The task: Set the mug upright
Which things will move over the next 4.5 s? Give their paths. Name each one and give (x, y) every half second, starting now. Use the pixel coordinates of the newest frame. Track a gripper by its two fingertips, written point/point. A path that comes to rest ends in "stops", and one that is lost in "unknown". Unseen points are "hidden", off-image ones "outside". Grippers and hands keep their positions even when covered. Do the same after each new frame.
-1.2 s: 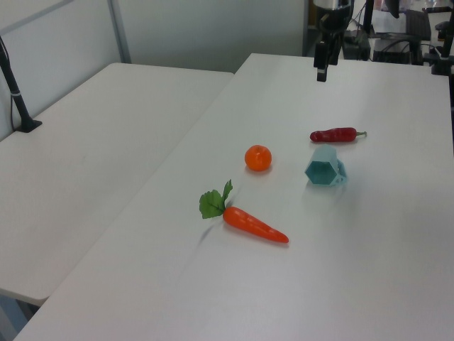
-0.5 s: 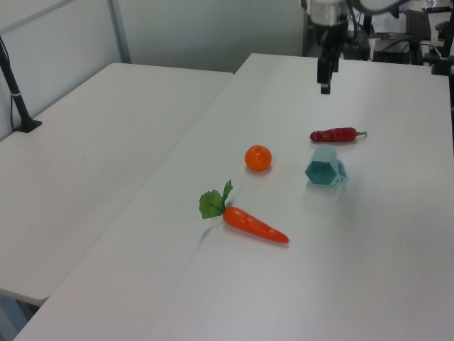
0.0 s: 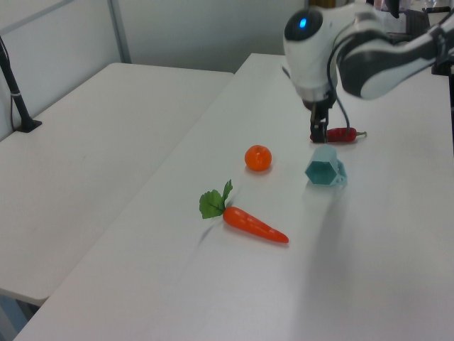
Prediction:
teal hexagonal mug: (326, 167) (326, 167) (325, 166) (323, 158) (321, 146) (312, 145) (308, 155) (308, 165) stops
gripper: (329, 108)/(324, 138) (324, 136)/(320, 168) (328, 146)/(325, 168) (327, 143)/(326, 148) (328, 133)/(328, 134) (318, 133)/(318, 134) (304, 151)/(304, 152) (302, 150)/(303, 158) (306, 116)/(307, 134) (333, 67)/(325, 83)

